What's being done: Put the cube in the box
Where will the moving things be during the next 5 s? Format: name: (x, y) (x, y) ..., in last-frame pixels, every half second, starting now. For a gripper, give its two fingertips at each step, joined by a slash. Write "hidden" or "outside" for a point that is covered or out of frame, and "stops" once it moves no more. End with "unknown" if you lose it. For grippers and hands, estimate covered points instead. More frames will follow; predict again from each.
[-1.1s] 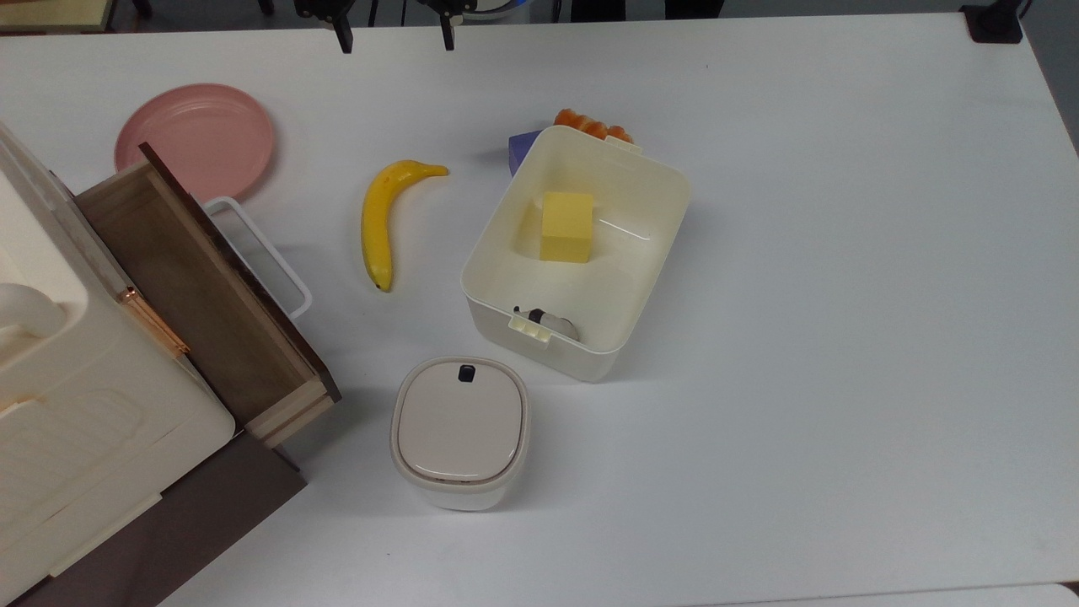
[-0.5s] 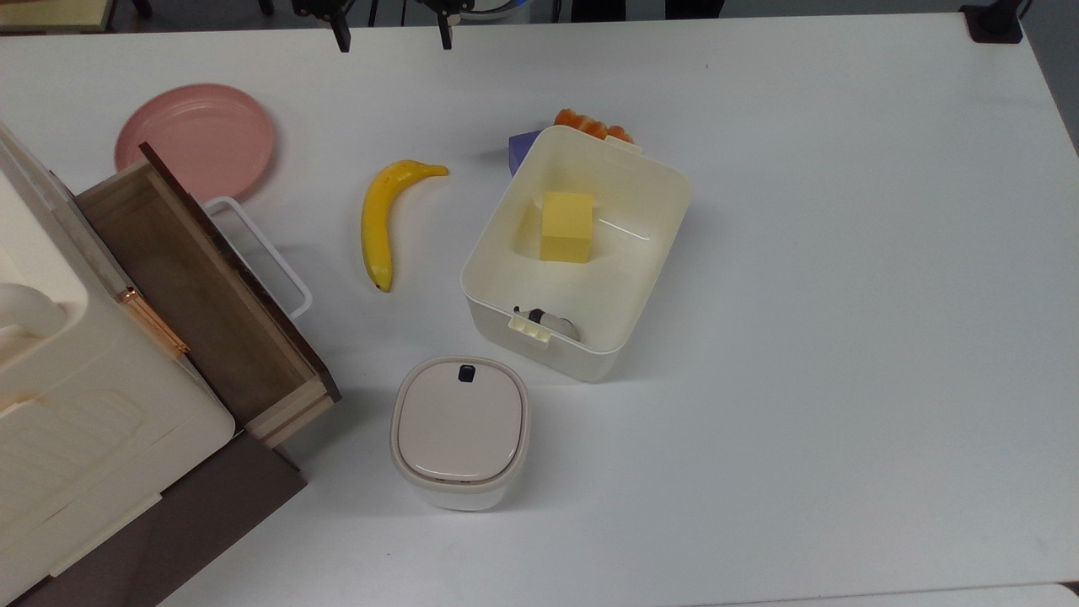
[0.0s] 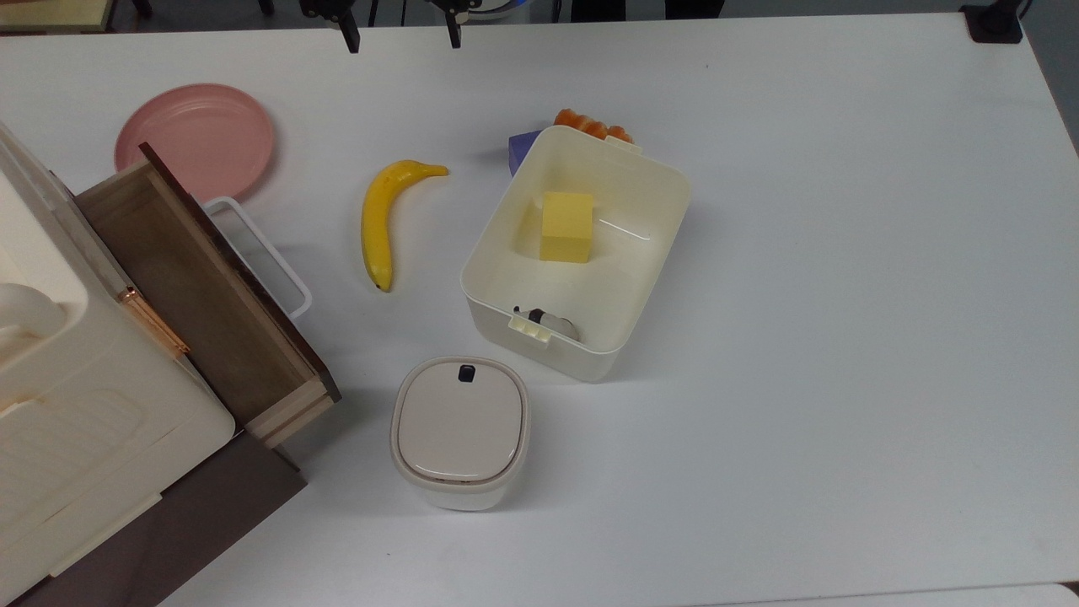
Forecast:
gripper: (360, 49)/(452, 43) (366, 57)/(457, 42) (401, 71)/(482, 40) (429, 81)/(504, 48) (474, 117)/(544, 85) (500, 141)/(566, 111) (502, 126)/(567, 98) (498, 118)/(563, 90) (500, 139)/(563, 112) (502, 158)/(565, 133) (511, 170)/(572, 146)

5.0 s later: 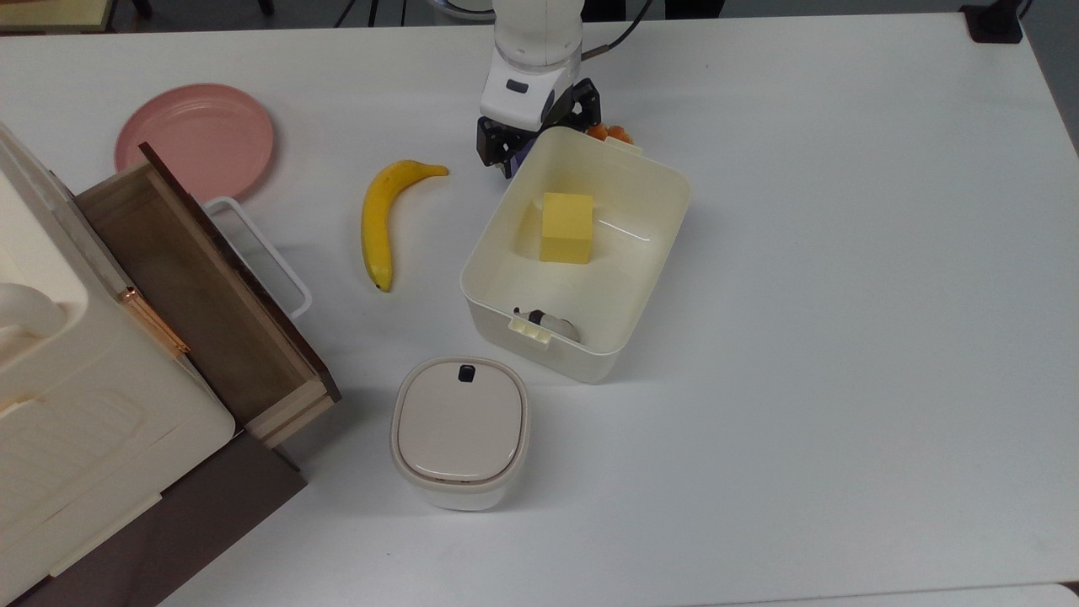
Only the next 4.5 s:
purple cube: (534, 162) (537, 161) (530, 141) (516, 111) (504, 110) (512, 142) (553, 229) (593, 297) stops
gripper: (511, 170)/(572, 147) (519, 175)/(556, 160) (512, 142)/(550, 127) (497, 116)/(537, 102) (483, 115)/(527, 103) (488, 144)/(536, 134) (536, 213)/(590, 199) (529, 214)/(608, 194) (447, 100)/(536, 98) (396, 61)/(487, 76)

